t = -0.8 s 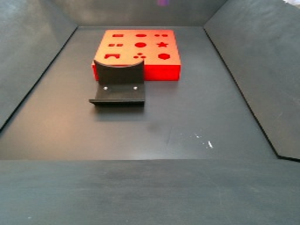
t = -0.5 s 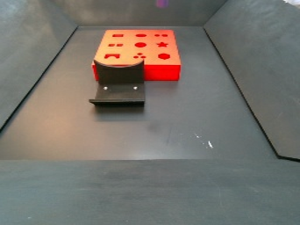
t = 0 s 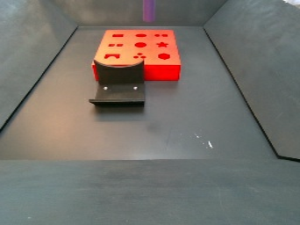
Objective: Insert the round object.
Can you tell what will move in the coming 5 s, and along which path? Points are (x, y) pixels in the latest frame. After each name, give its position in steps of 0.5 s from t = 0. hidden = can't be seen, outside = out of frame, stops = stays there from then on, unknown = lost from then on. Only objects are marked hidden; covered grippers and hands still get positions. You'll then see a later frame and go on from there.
purple cylindrical peg: (149, 10) (145, 15) (141, 20) (139, 23) stops

